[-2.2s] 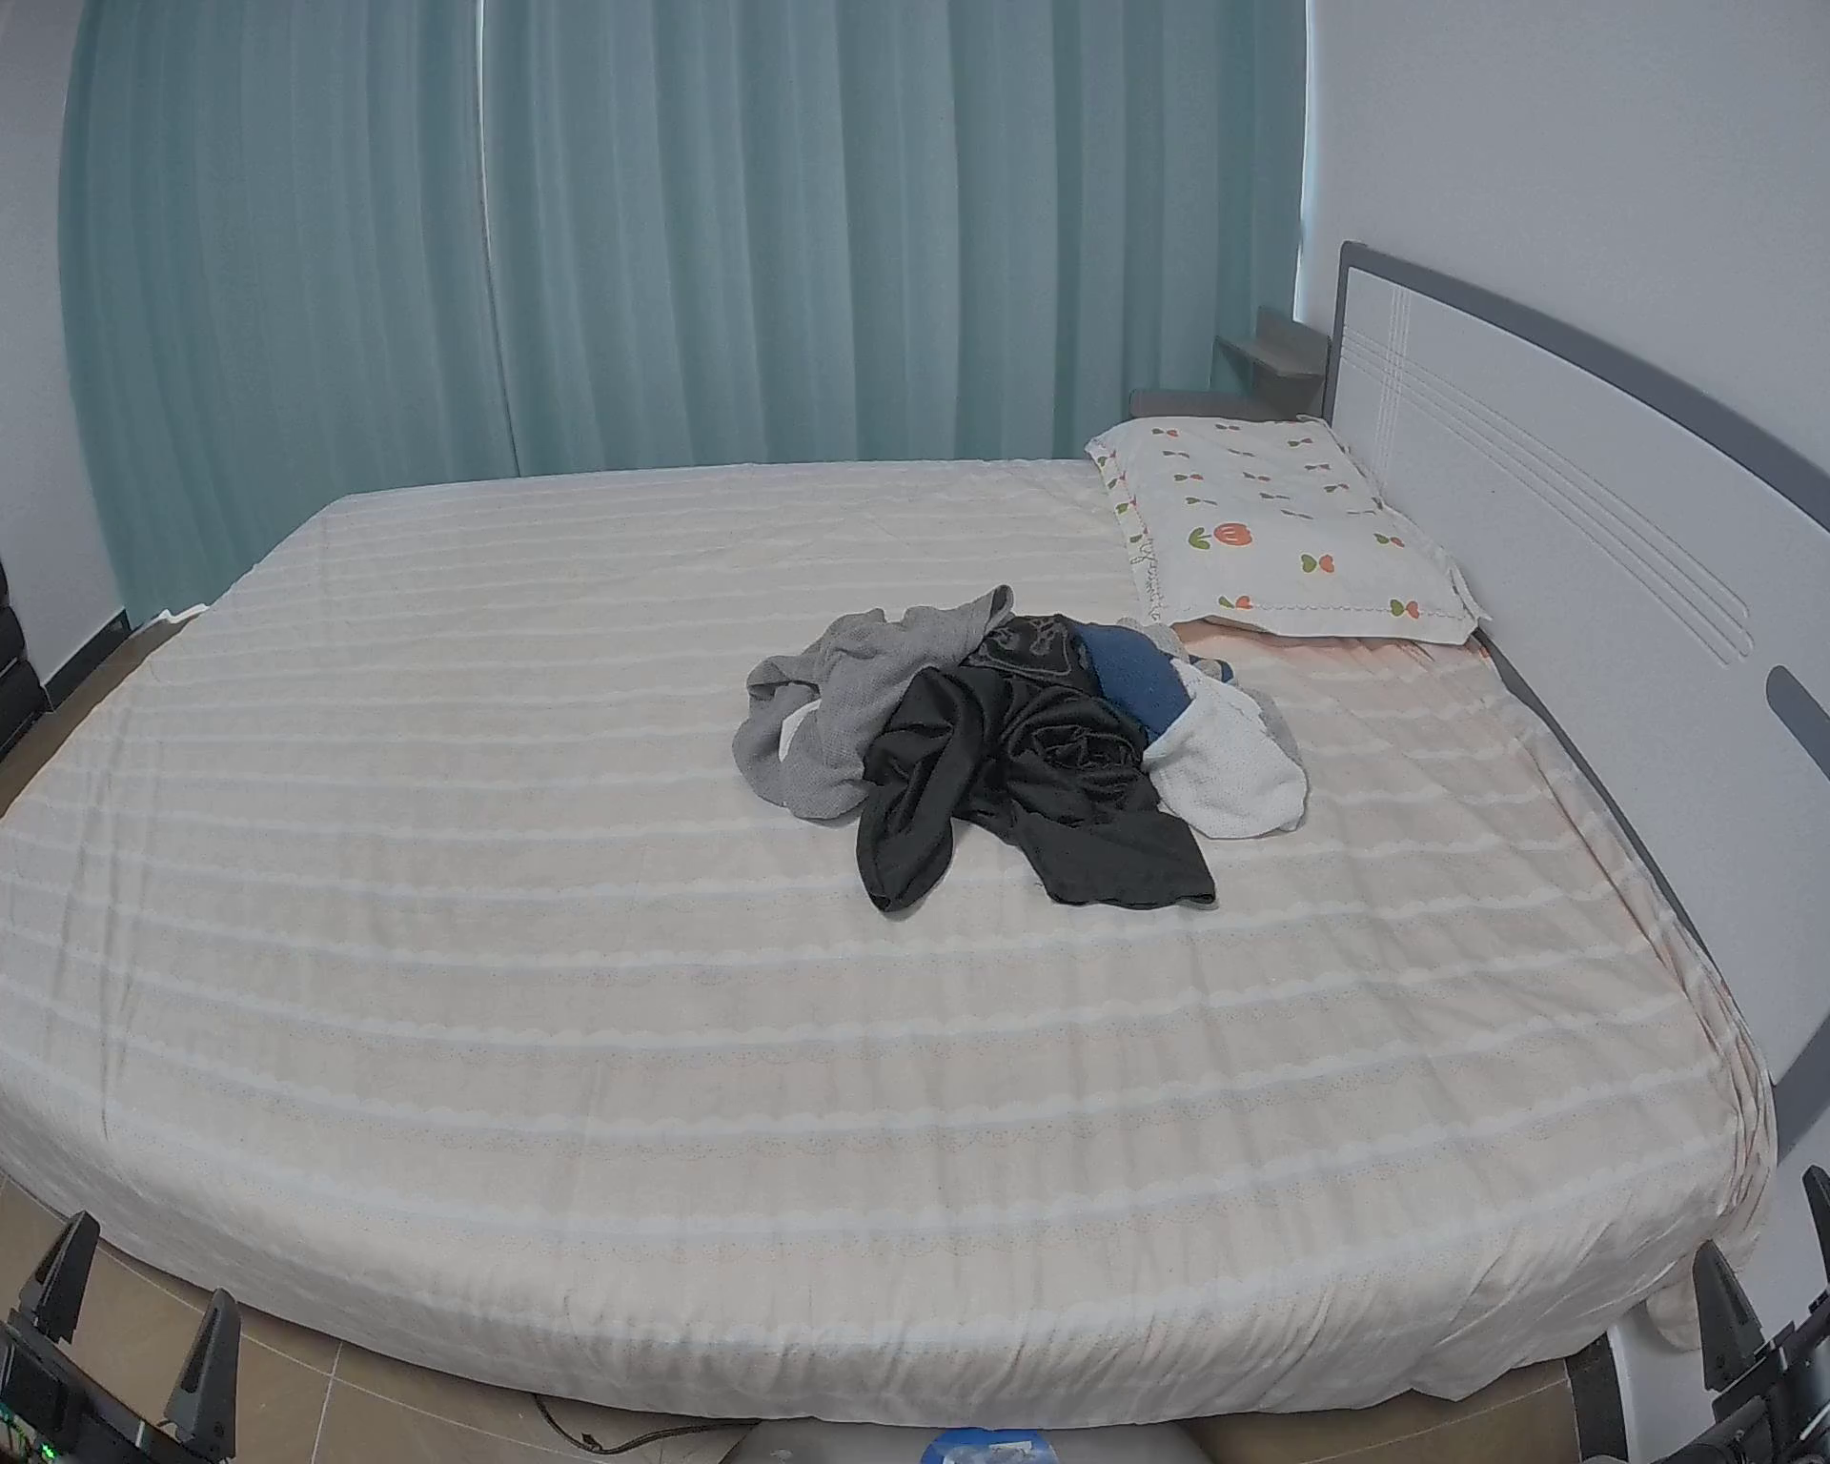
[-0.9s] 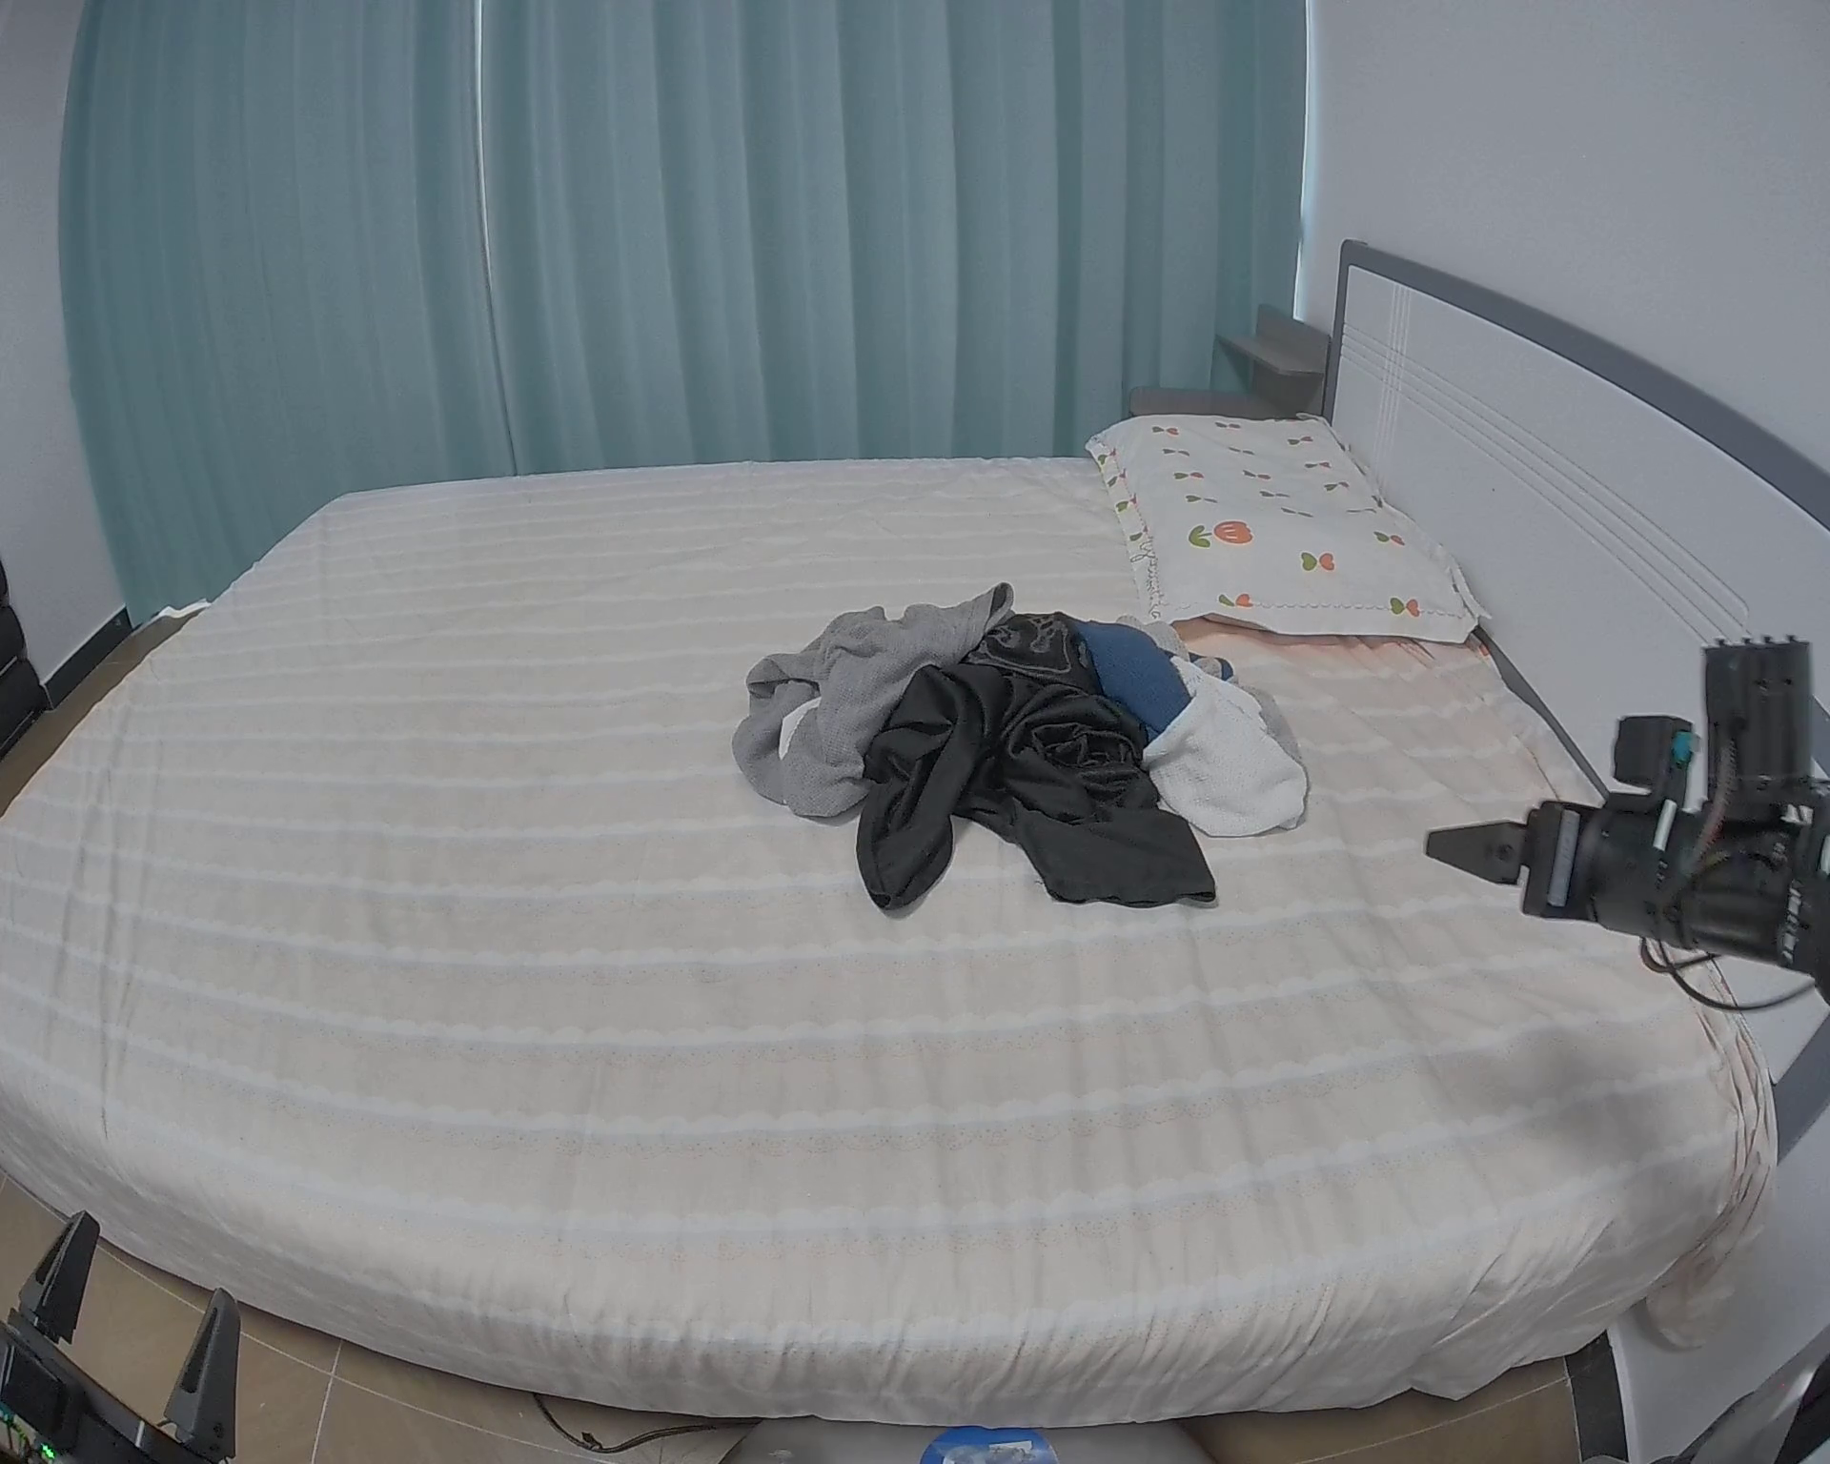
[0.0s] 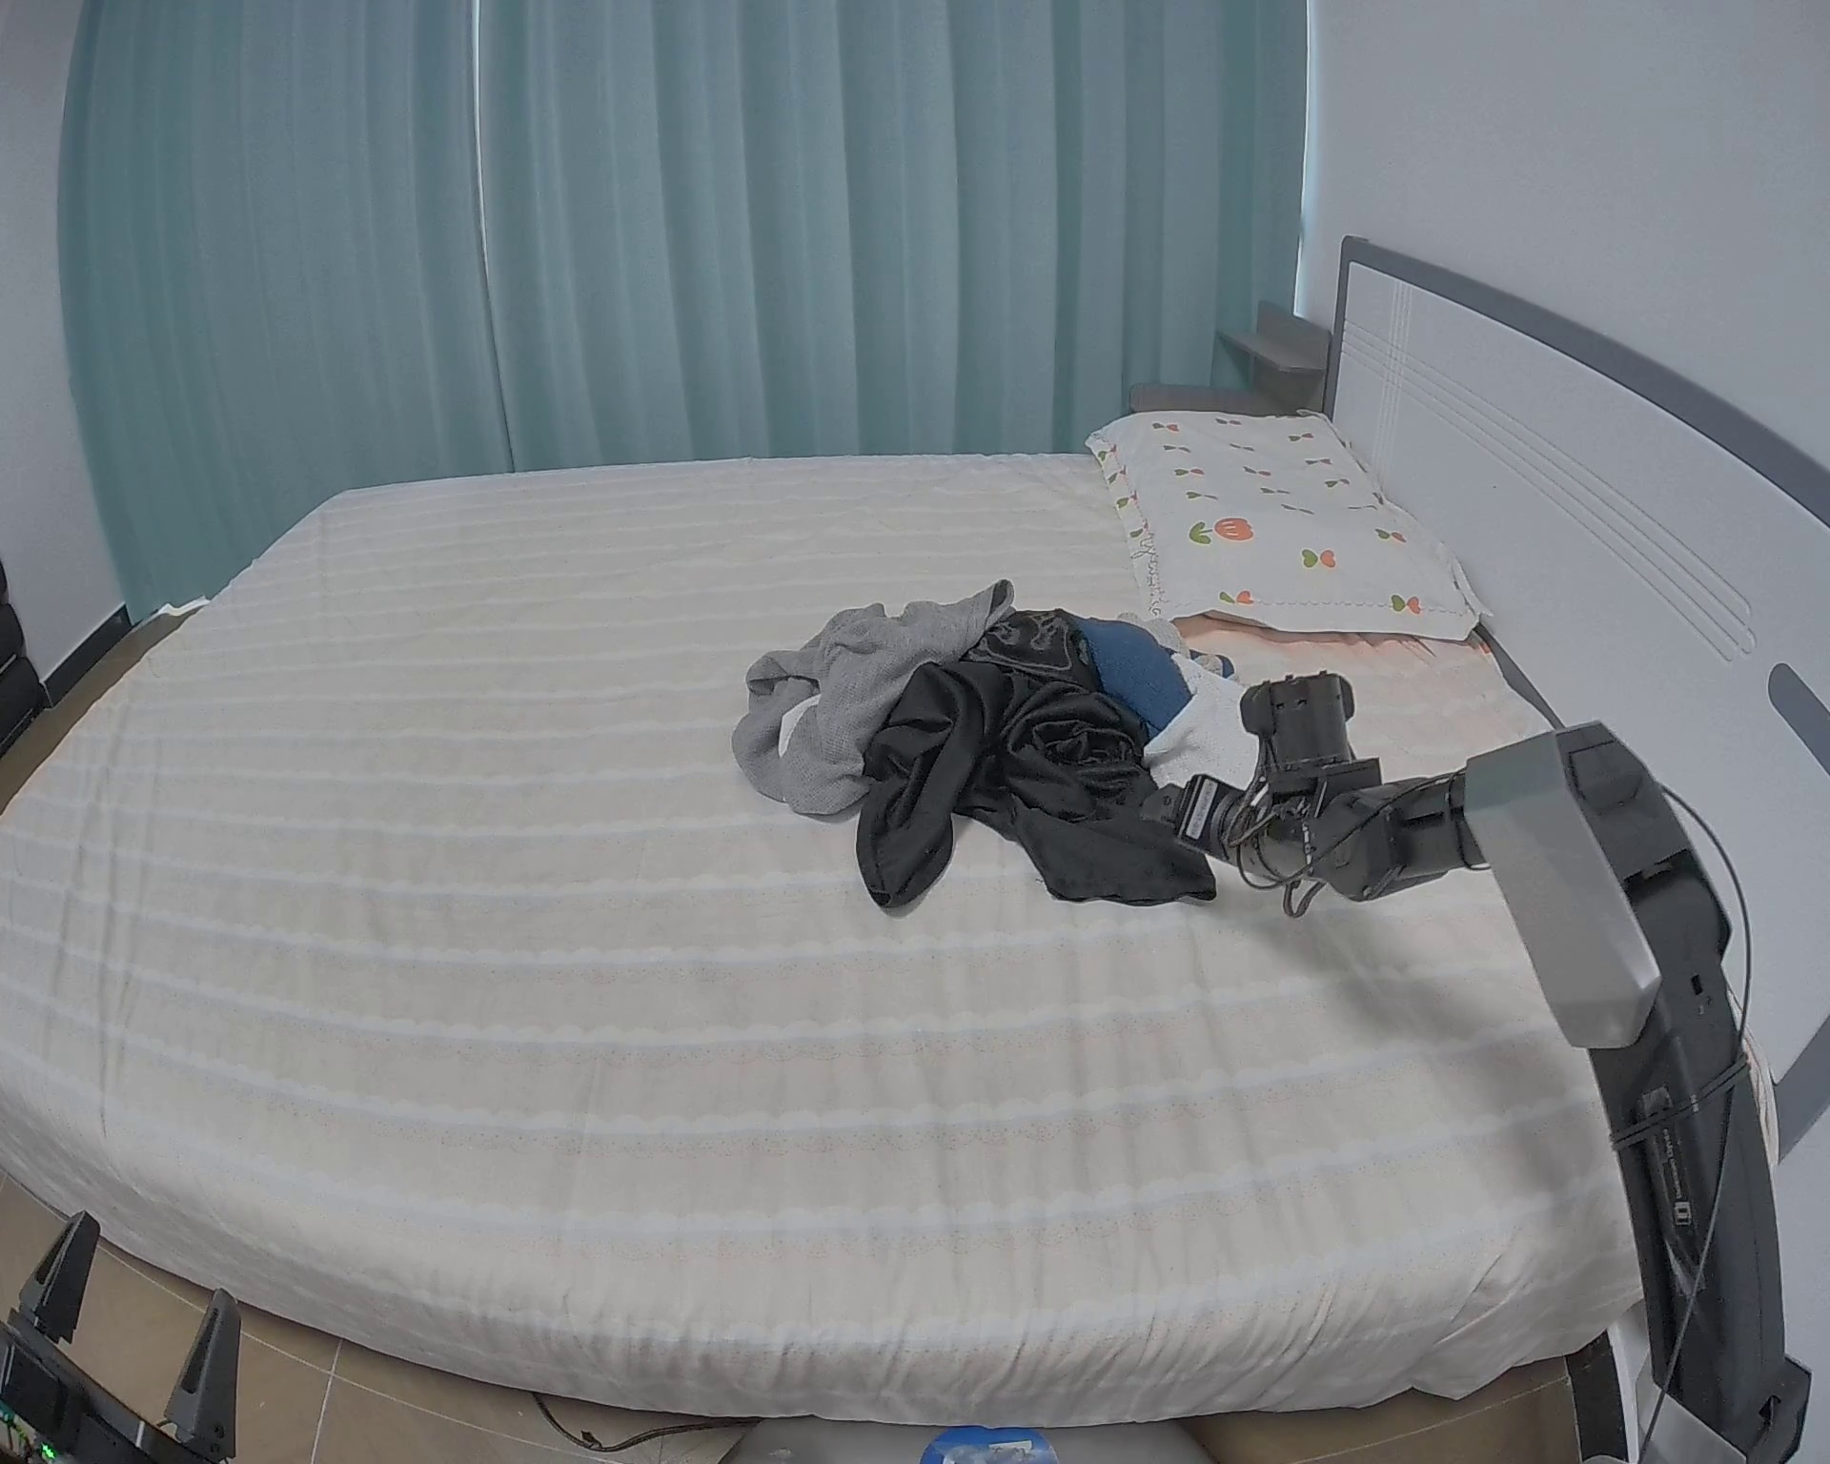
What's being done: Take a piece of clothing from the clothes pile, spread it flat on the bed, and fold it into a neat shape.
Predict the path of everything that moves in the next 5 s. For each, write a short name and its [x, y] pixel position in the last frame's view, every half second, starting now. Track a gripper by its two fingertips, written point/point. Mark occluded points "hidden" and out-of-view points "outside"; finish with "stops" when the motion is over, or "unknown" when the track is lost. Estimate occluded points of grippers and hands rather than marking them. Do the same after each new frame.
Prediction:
black T-shirt: [1029, 784] [1029, 784] [1026, 781] [1026, 786] [1049, 807] [1083, 818] [1125, 824] [1159, 828] [1167, 821] [1175, 814] [1182, 810]
robot's left gripper: [95, 1220]/[226, 1296] [95, 1220]/[226, 1295] [95, 1220]/[225, 1295] [95, 1220]/[225, 1295] [95, 1220]/[226, 1295] [89, 1213]/[224, 1294] [77, 1079]/[186, 1169] [350, 1047]/[481, 1116] [643, 1035]/[784, 1079] [849, 966]/[980, 995] [923, 918]/[961, 922]
robot's right gripper: [1149, 812]/[1244, 853] [1136, 839]/[1203, 868] [1152, 840]/[1157, 843] [1165, 866]/[1170, 871] [1242, 855]/[1246, 860] [1363, 640]/[1367, 647] [1373, 580]/[1376, 588] [1371, 567]/[1374, 575] [1382, 550]/[1386, 558] [1390, 532]/[1394, 540] [1400, 522]/[1403, 530]

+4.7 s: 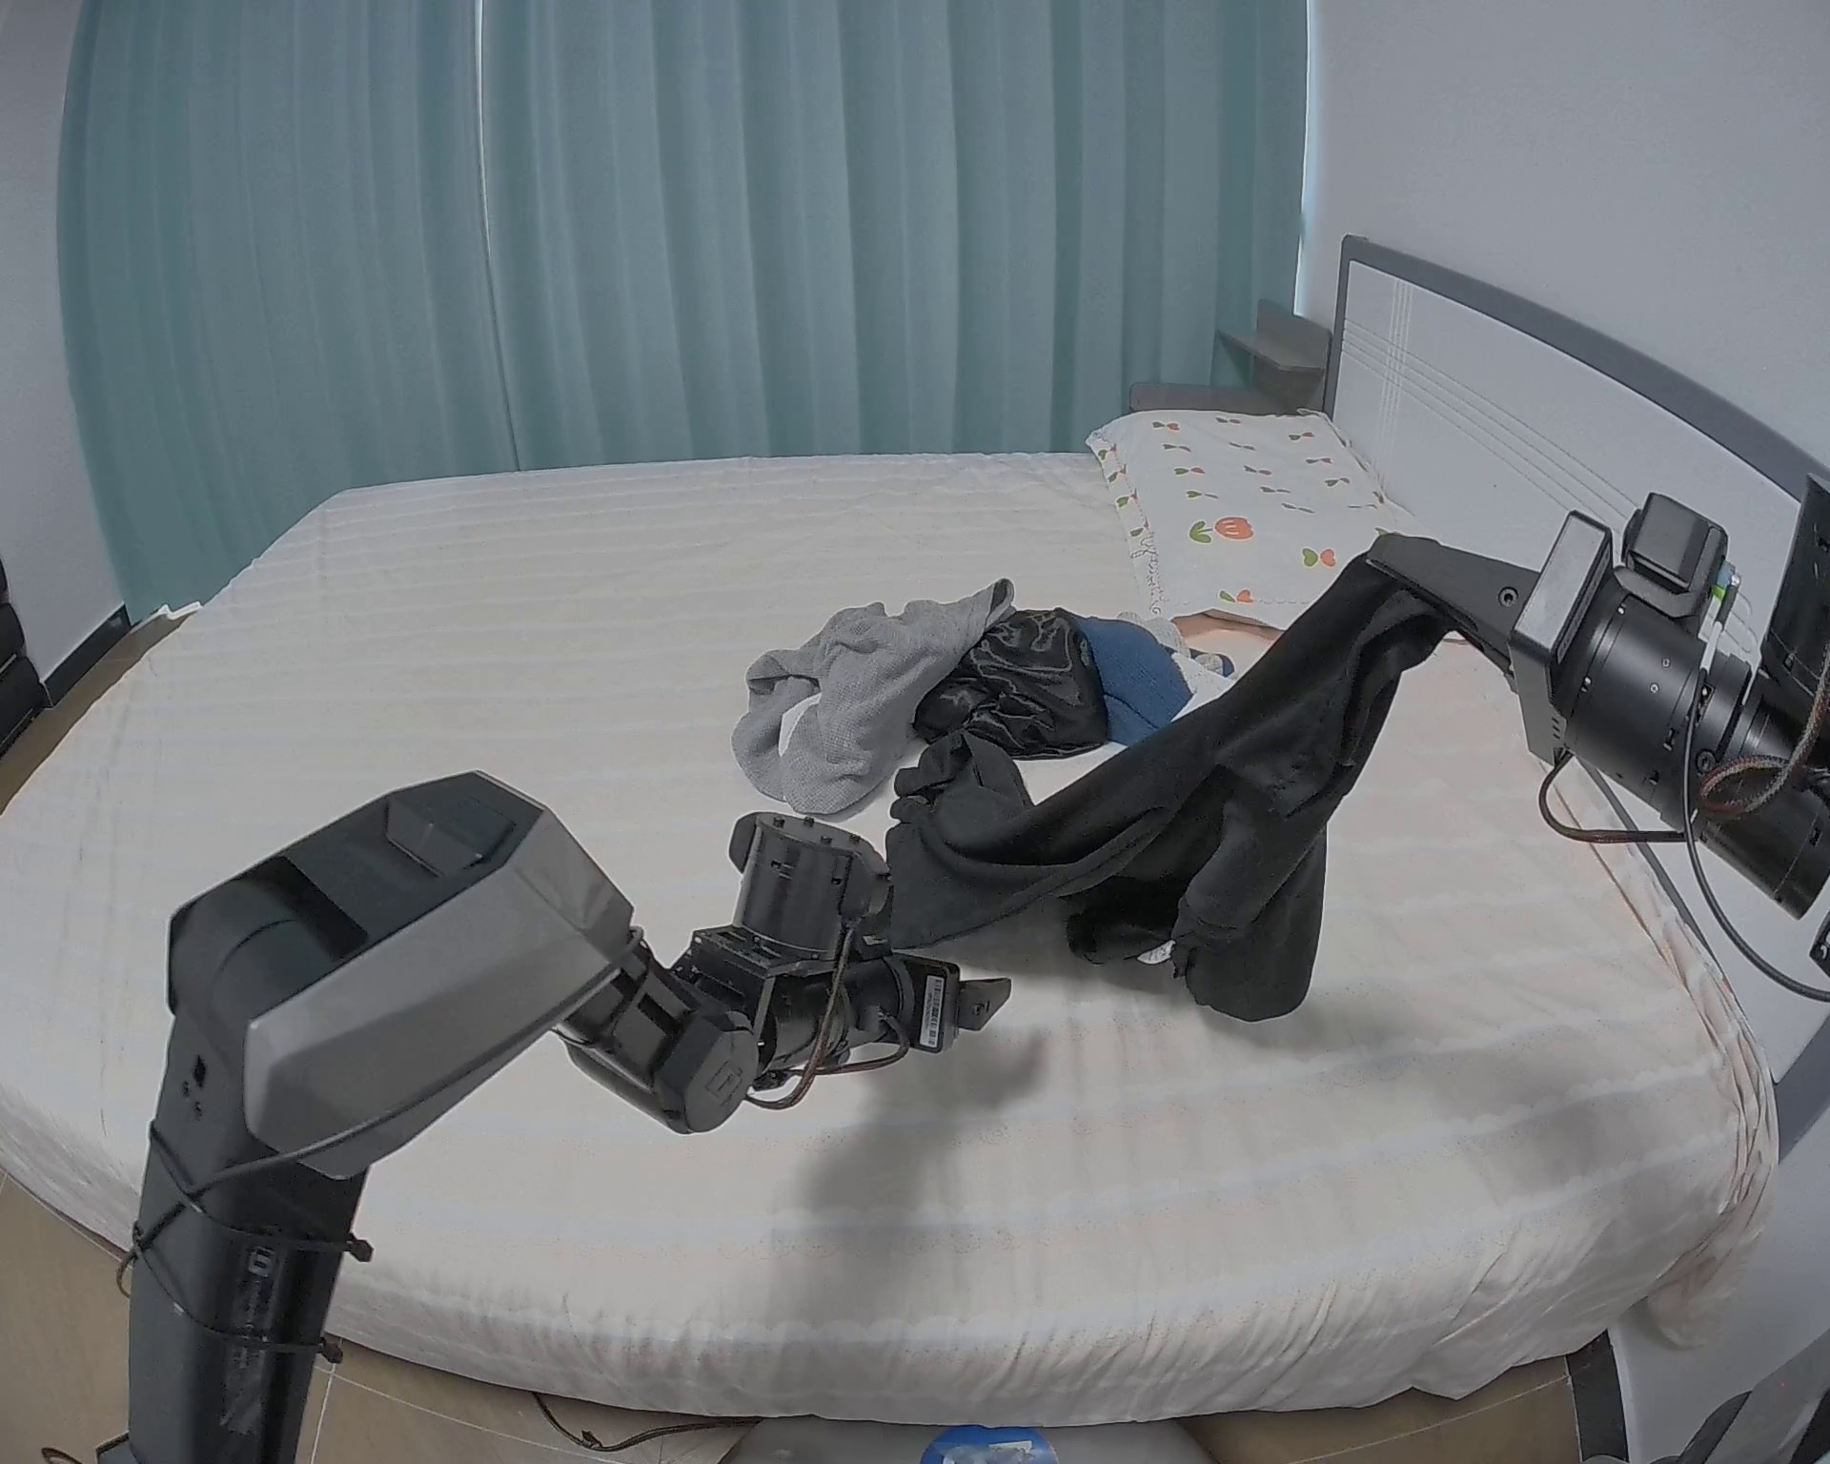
black T-shirt: [1178, 812] [1184, 809] [1158, 816] [1133, 822] [1092, 857] [1028, 934] [1009, 944] [1011, 937] stops
robot's left gripper: [875, 955]/[1000, 979] [935, 910]/[942, 910] [864, 944]/[871, 944] [759, 786]/[767, 782] [712, 830]/[720, 824] [702, 934]/[709, 929] [696, 932]/[703, 926] [683, 907]/[689, 901] [645, 864]/[651, 858] [627, 845]/[633, 838] [614, 832]/[620, 825]
robot's right gripper: [1393, 526]/[1397, 534] [1403, 526]/[1406, 534] [1390, 566]/[1394, 573] [1376, 452]/[1380, 460] [1311, 621]/[1316, 627] [1236, 741]/[1241, 745] [1227, 757]/[1233, 762] [1219, 754]/[1224, 758] [1238, 723]/[1244, 728] [1252, 689]/[1257, 695] [1255, 681]/[1261, 687]

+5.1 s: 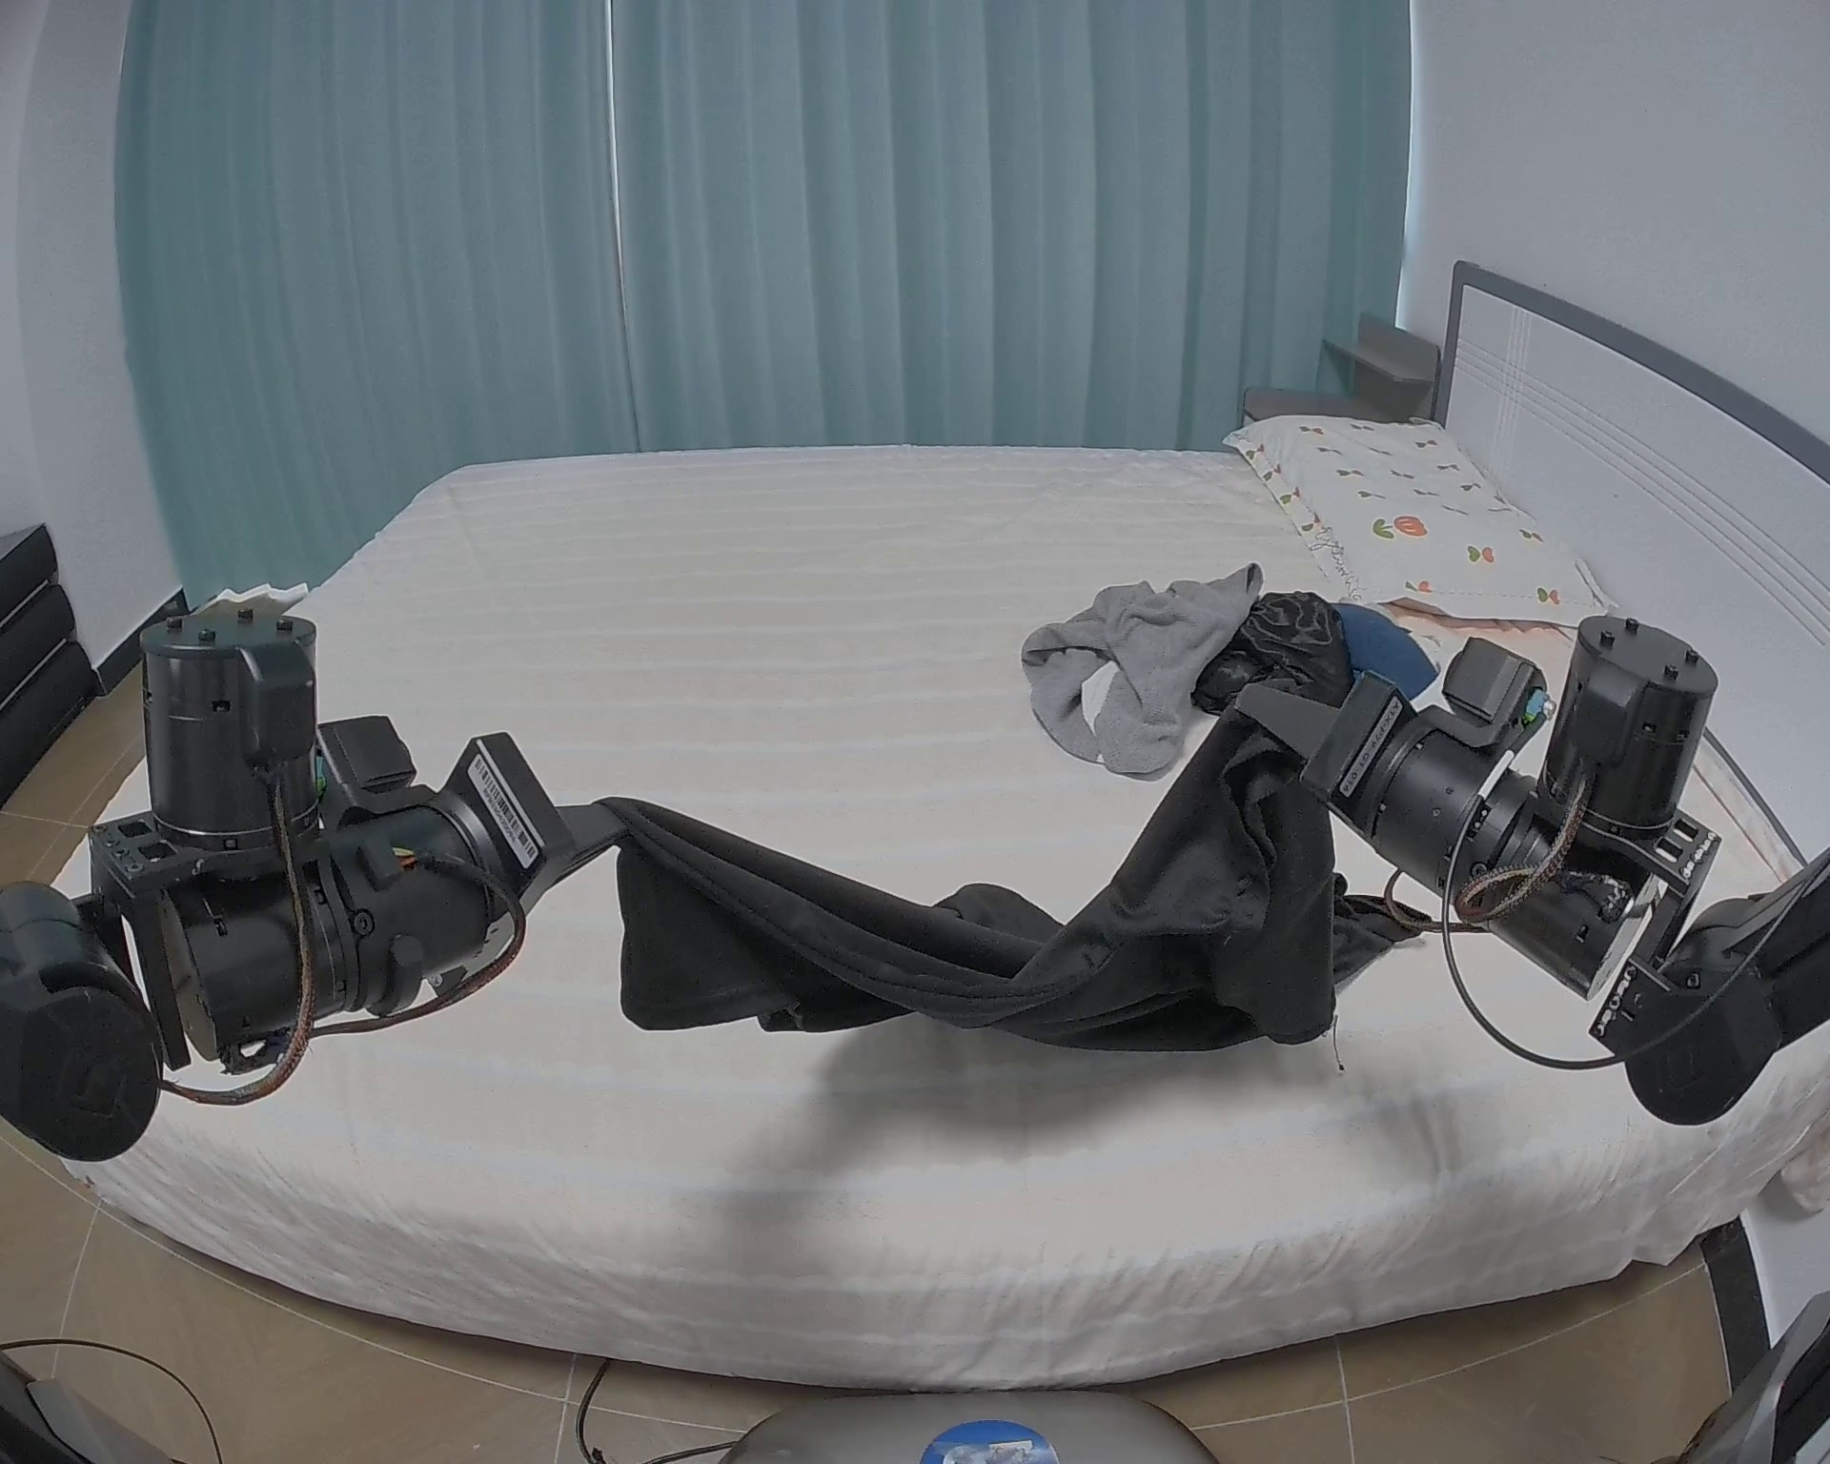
black T-shirt: [1021, 929] [1024, 935] [1024, 944] [1023, 931] [1021, 876] [1019, 822] [1024, 848] [1034, 927] [1044, 1006] [1026, 1051] [1019, 1097]
robot's left gripper: [613, 830]/[619, 823] [606, 819]/[612, 811] [601, 824]/[607, 817] [607, 873]/[613, 866] [523, 887]/[529, 880] [470, 629]/[475, 618] [628, 608]/[634, 600] [709, 639]/[715, 633] [757, 675]/[762, 670] [748, 748]/[753, 743] [724, 837]/[788, 773]
robot's right gripper: [1256, 680]/[1262, 686] [1260, 672]/[1265, 677] [1253, 671]/[1259, 676] [1306, 718]/[1311, 723] [1436, 674]/[1440, 681] [1641, 194]/[1643, 205] [1471, 210]/[1475, 219] [1373, 319]/[1378, 327] [1311, 450]/[1316, 456] [1260, 577]/[1265, 582] [1194, 661]/[1273, 726]

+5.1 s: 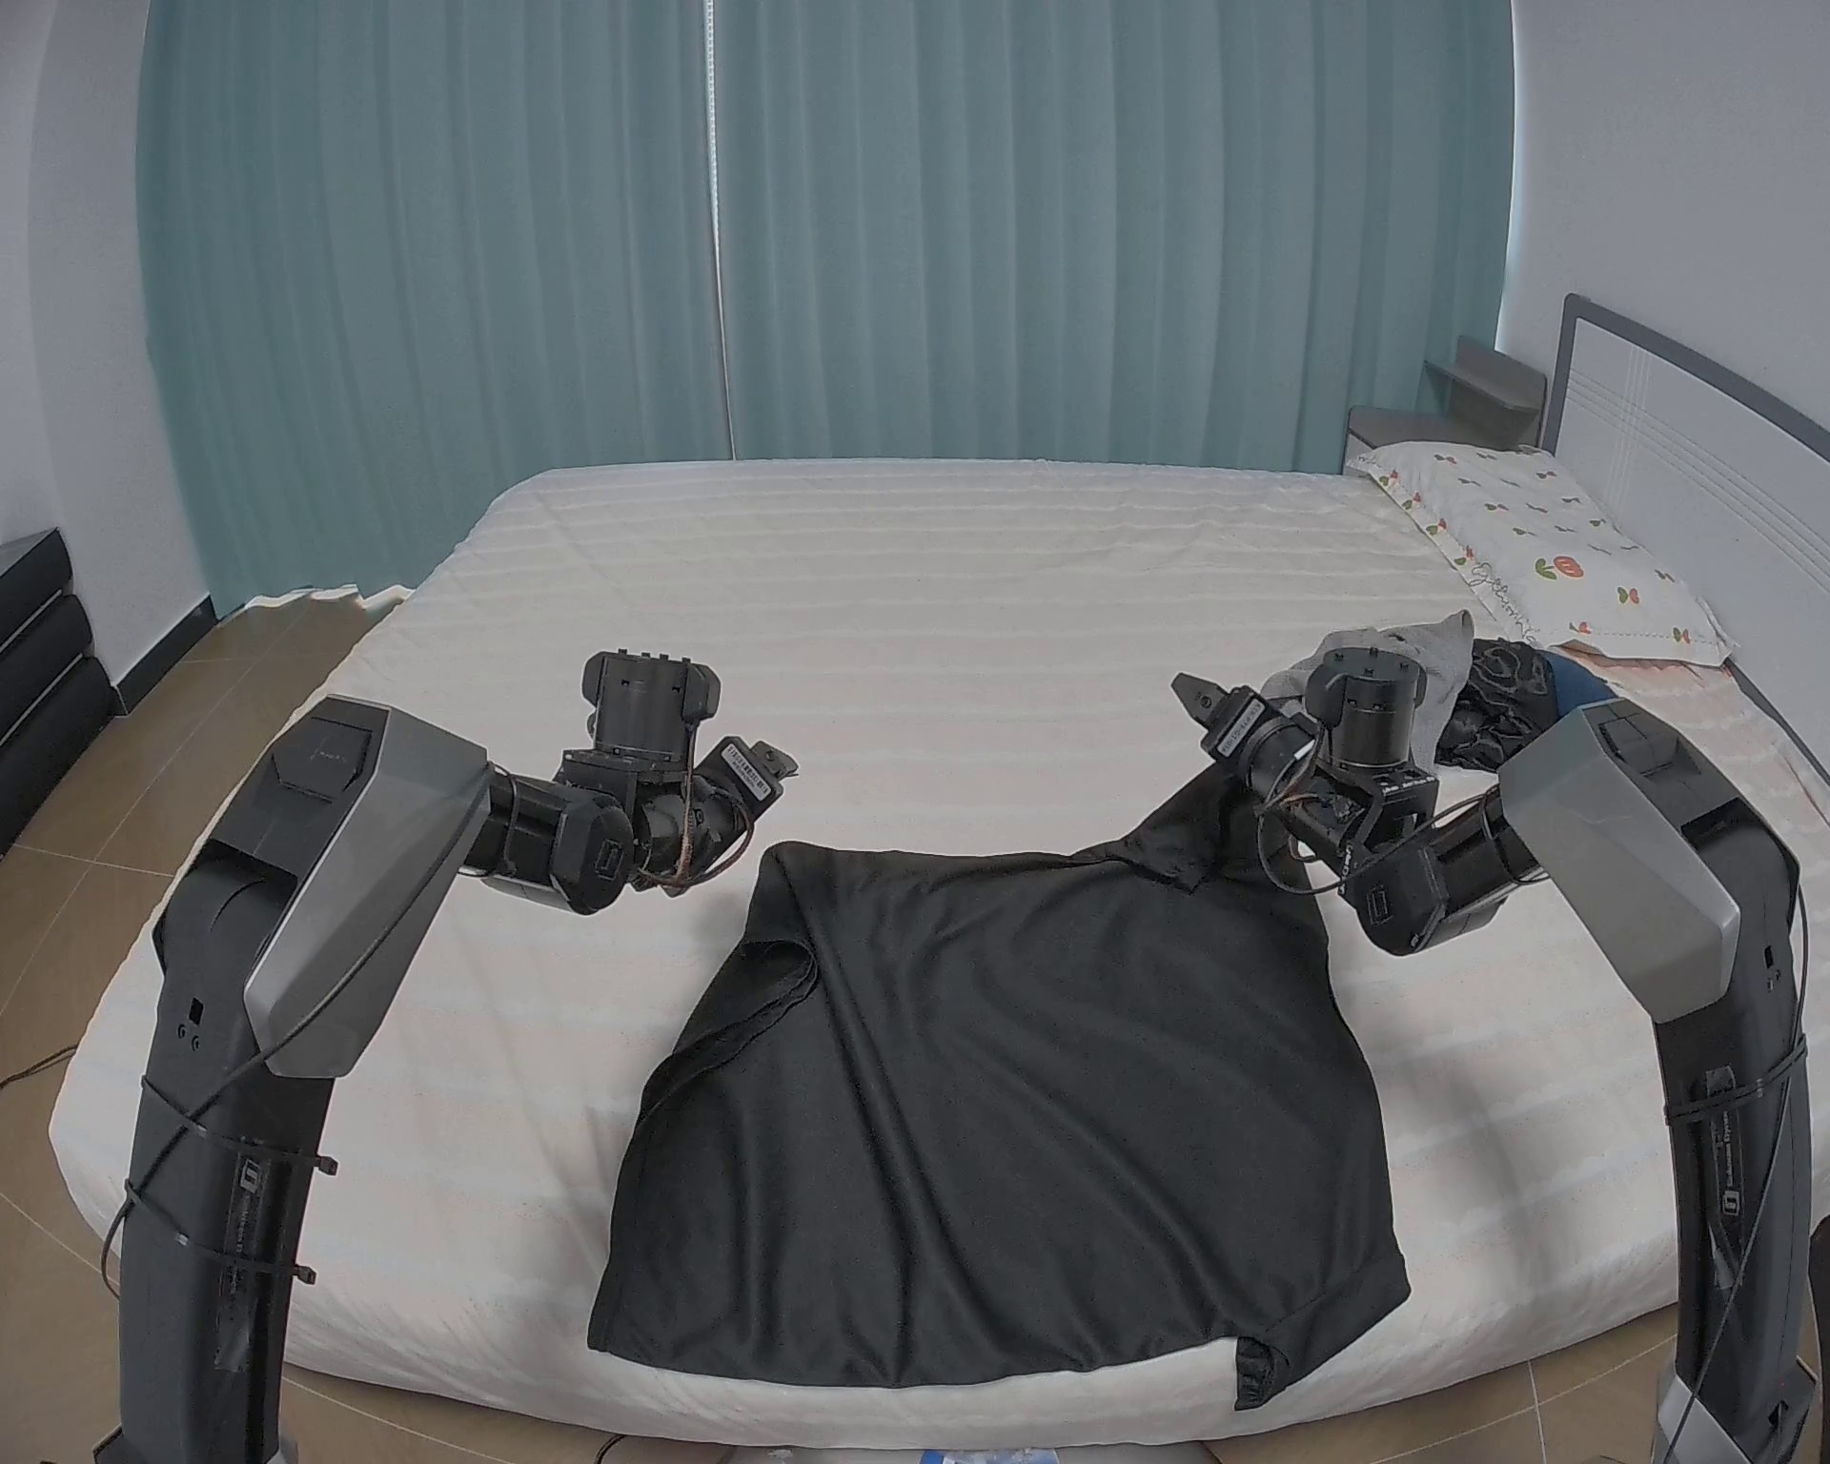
black T-shirt: [1018, 1107] [1018, 1107] [1018, 1107] [1018, 1107] [1015, 1103] [1005, 1097] [994, 1090] [983, 1084] stops
robot's left gripper: [700, 852]/[781, 772] [645, 887]/[726, 803] [697, 922]/[786, 842] [740, 963]/[833, 889] [746, 912]/[751, 908] [669, 850]/[674, 845] [616, 808]/[620, 803] [598, 790]/[602, 785] [564, 853]/[636, 769] [564, 917]/[635, 822] [568, 986]/[632, 877]
robot's right gripper: [1208, 676]/[1287, 742] [1305, 700]/[1371, 778] [1333, 797]/[1394, 879] [1358, 821]/[1405, 915] [1359, 818]/[1405, 912] [1357, 815]/[1404, 909] [1356, 809]/[1403, 902] [1332, 798]/[1381, 888] [1269, 774]/[1324, 862] [1227, 785]/[1286, 870] [1226, 783]/[1285, 866]

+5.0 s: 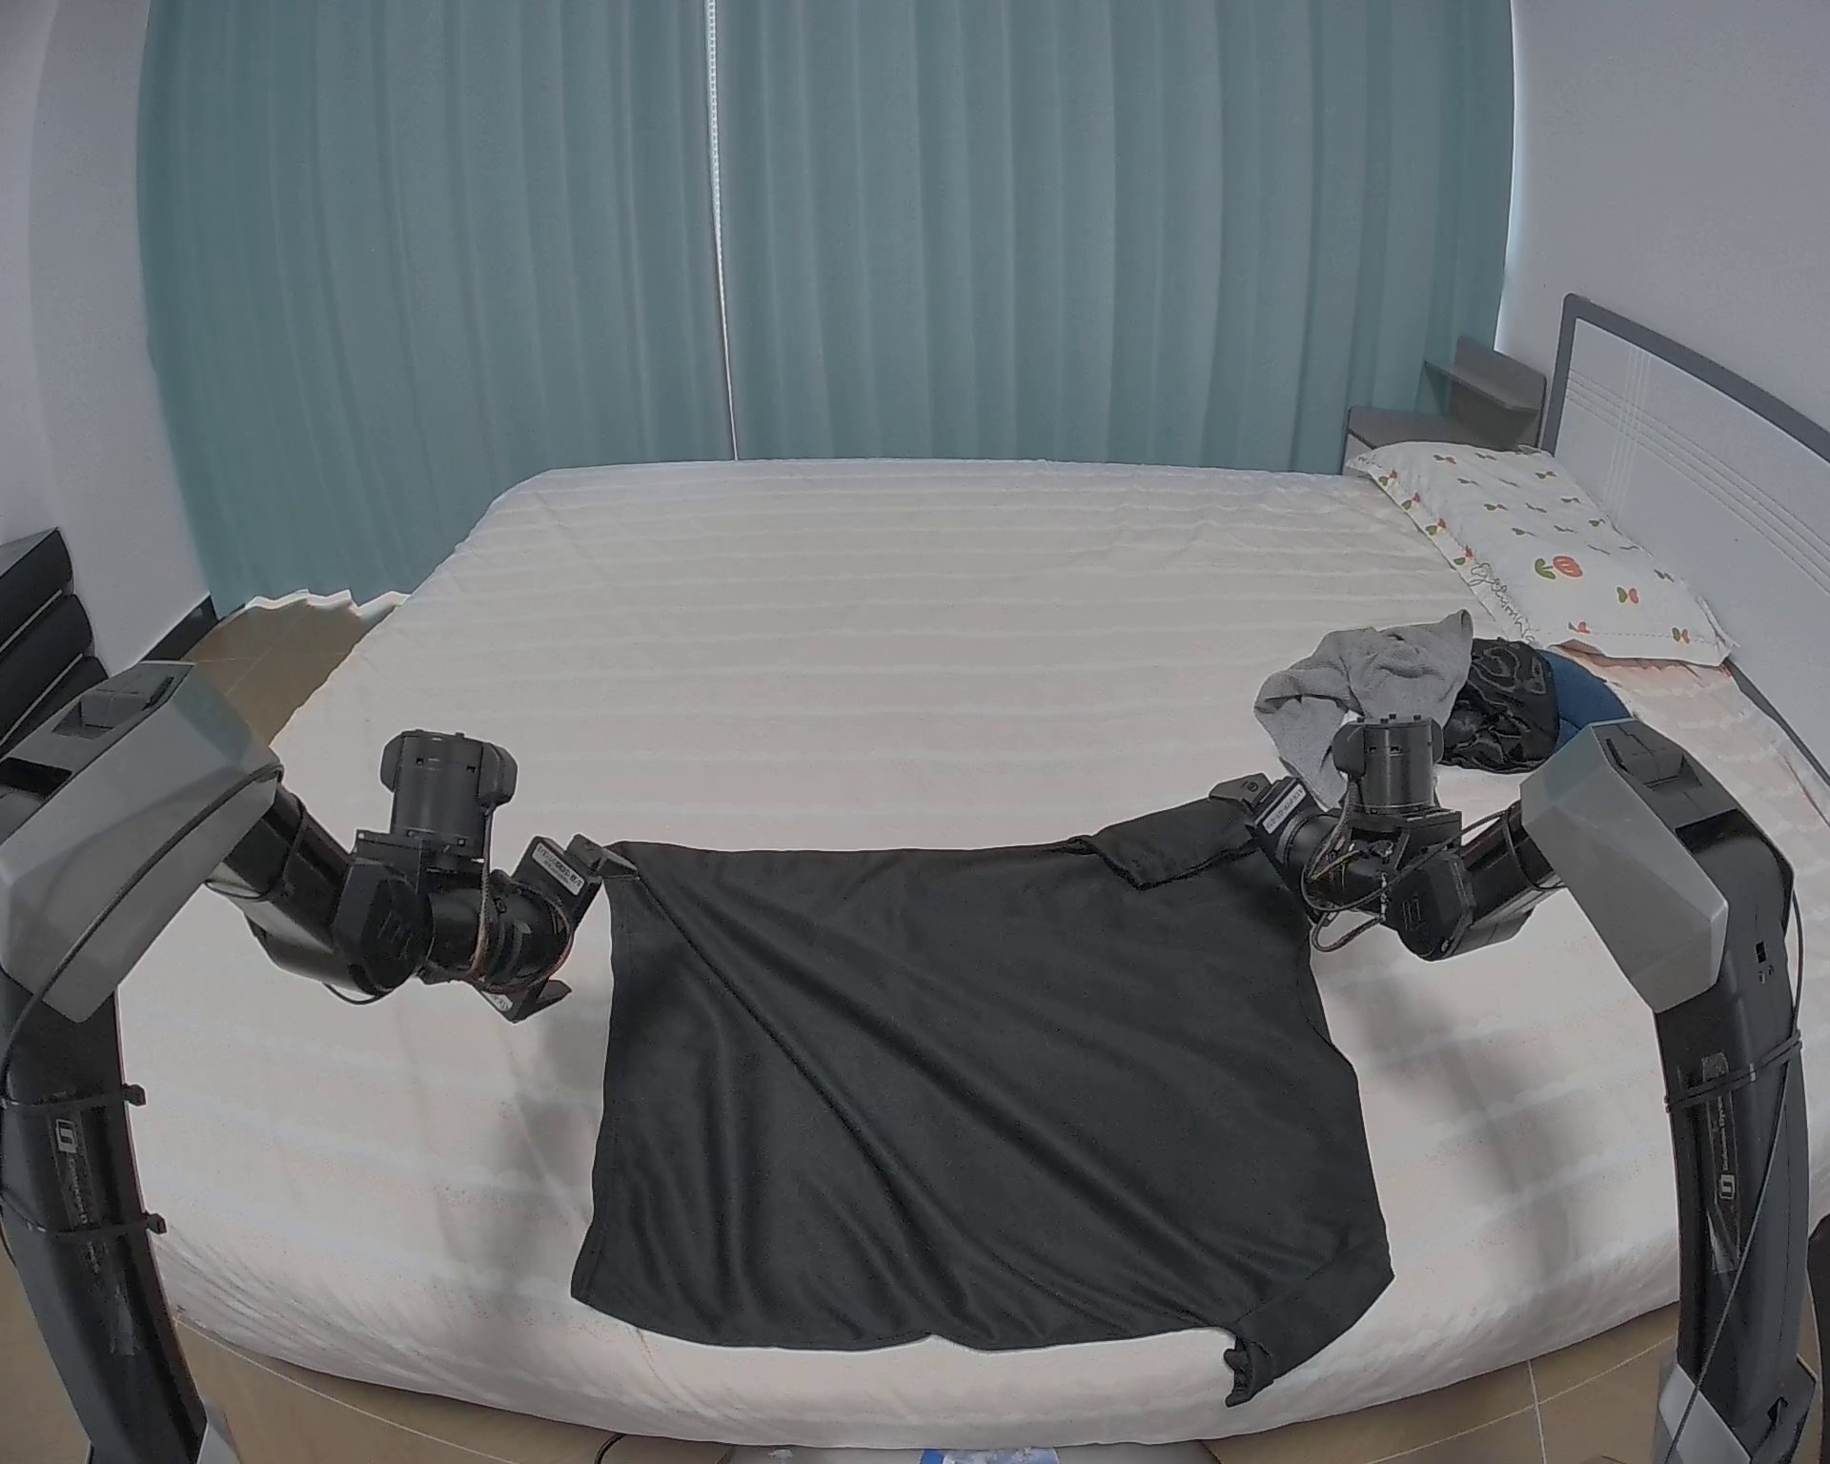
black T-shirt: [981, 1084] [981, 1081] [981, 1078] [981, 1037] [981, 1029] [981, 1029] [969, 1027] [917, 1029] [873, 1035] [840, 1040] [815, 1044]
robot's left gripper: [568, 986]/[632, 877] [550, 1061]/[627, 963] [554, 1142]/[644, 1054] [591, 1216]/[696, 1143] [588, 1201]/[695, 1134] [621, 1189]/[627, 1186] [525, 1183]/[532, 1181] [419, 1171]/[426, 1169] [340, 1154]/[346, 1152] [290, 1132]/[296, 1130] [277, 1131]/[283, 1129]
robot's right gripper: [1226, 783]/[1285, 866] [1282, 797]/[1341, 879] [1331, 862]/[1392, 943] [1366, 894]/[1425, 978] [1368, 889]/[1427, 973] [1367, 894]/[1426, 977] [1367, 897]/[1426, 980] [1362, 900]/[1422, 982] [1314, 902]/[1379, 978] [1222, 911]/[1296, 981] [1153, 929]/[1233, 994]

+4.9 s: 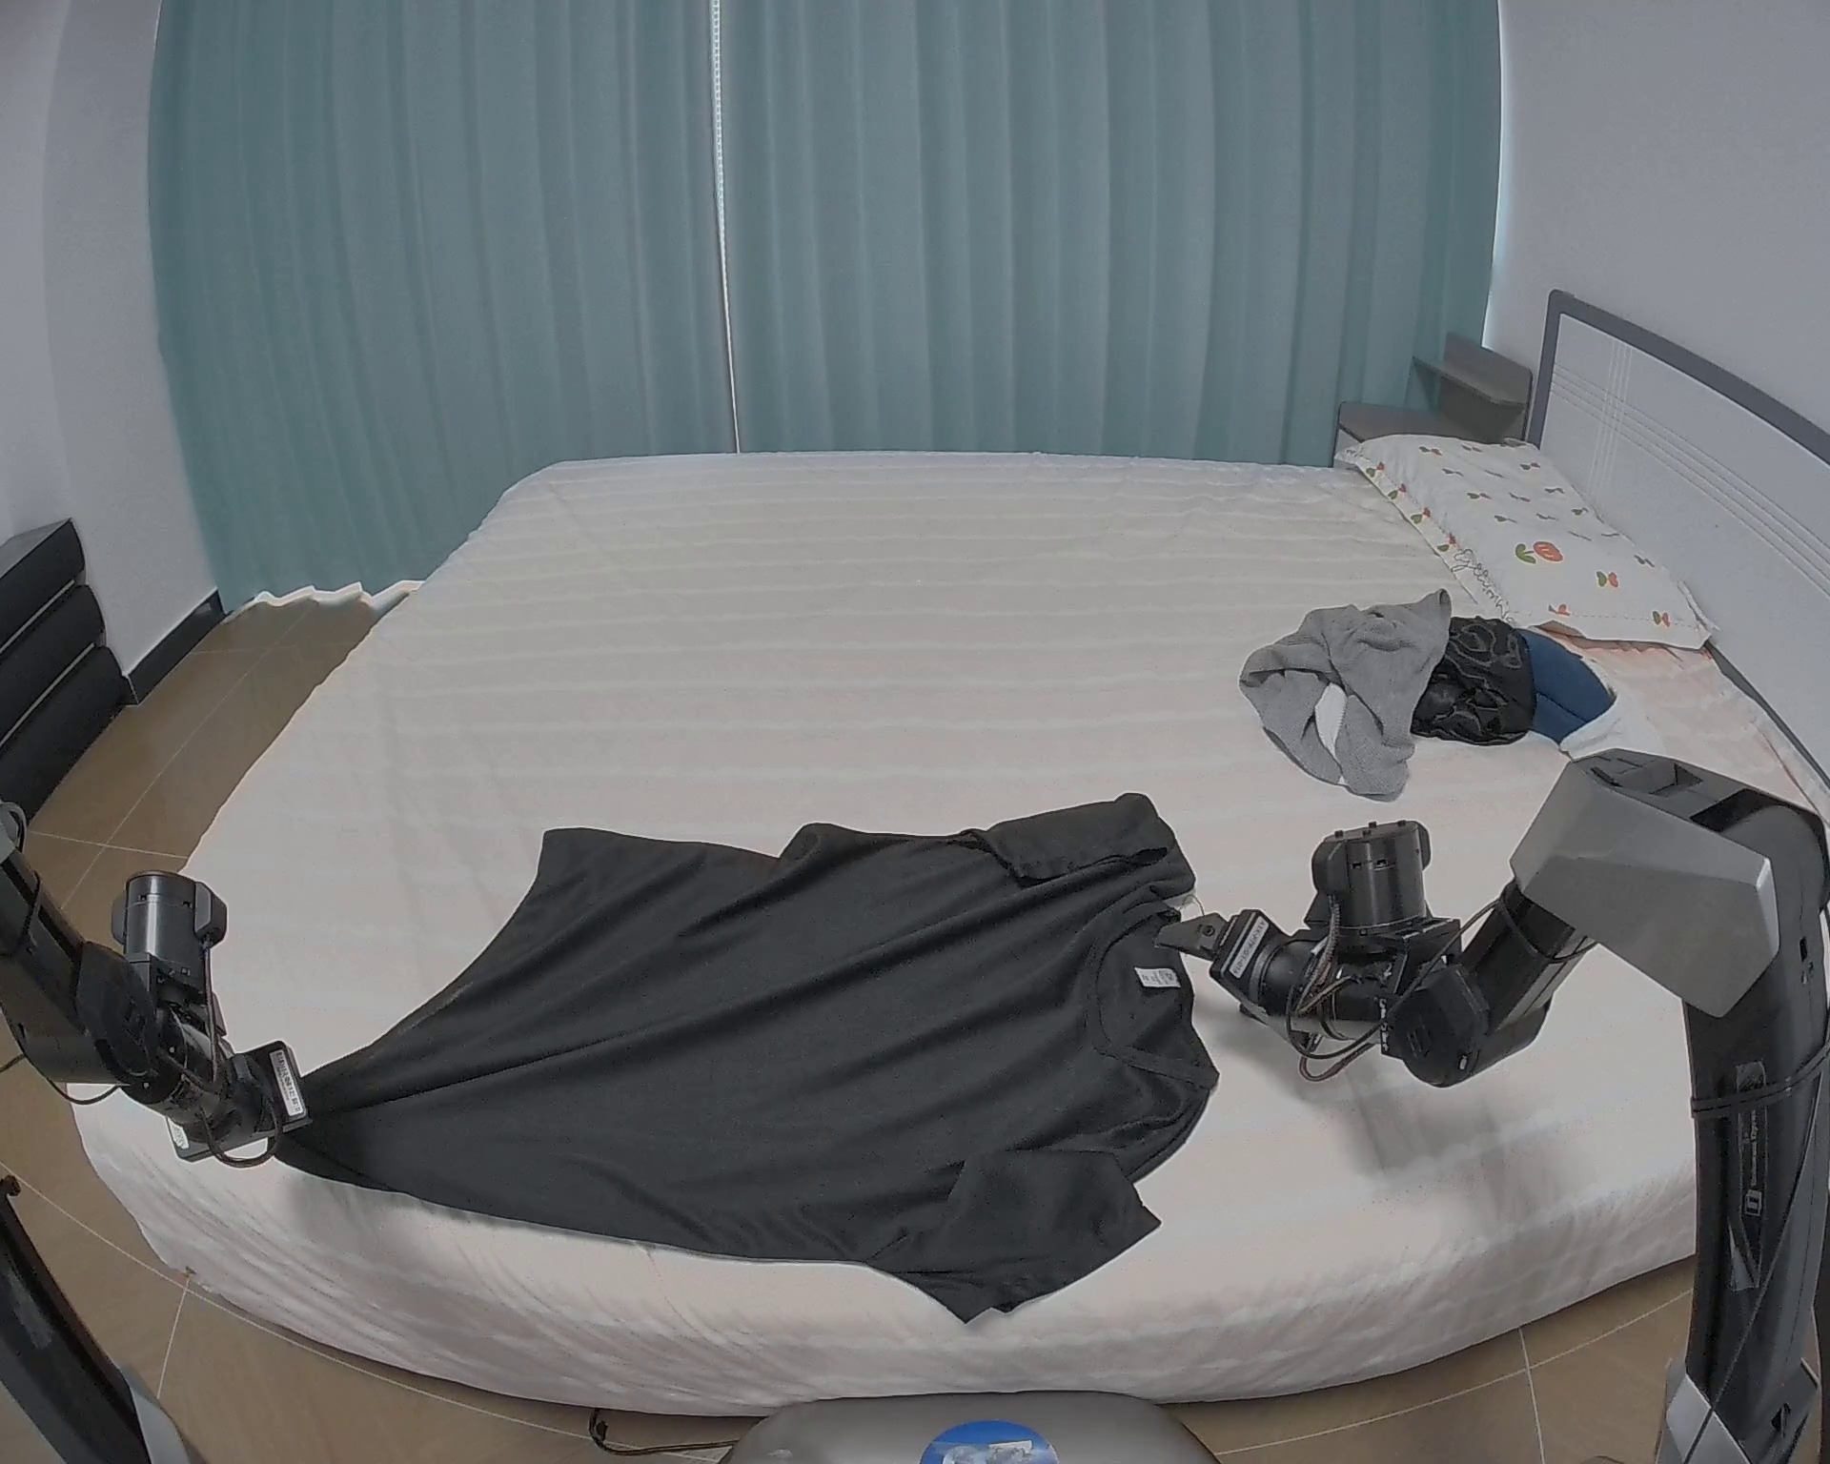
black T-shirt: [815, 1044] [815, 1046] [846, 1039] [892, 1020] [906, 1018] [909, 1018] [909, 1018] [911, 1019] [925, 1045] [950, 1085] [964, 1095]
robot's left gripper: [275, 1129]/[281, 1127] [292, 1135]/[298, 1132] [327, 1157]/[334, 1155] [406, 1185]/[413, 1183] [425, 1177]/[432, 1175] [425, 1167]/[432, 1166] [424, 1167]/[430, 1166] [423, 1168]/[430, 1166] [417, 1181]/[424, 1179] [414, 1224]/[421, 1224] [373, 1228]/[500, 1214]
robot's right gripper: [1165, 927]/[1243, 993] [1177, 981]/[1183, 985] [1294, 929]/[1298, 933] [1395, 854]/[1399, 858] [1340, 856]/[1403, 900] [1278, 983]/[1361, 1039] [1143, 1103]/[1241, 1140] [1197, 1156]/[1204, 1158] [1330, 1205]/[1337, 1206] [1407, 1294]/[1413, 1294] [1351, 1182]/[1452, 1200]

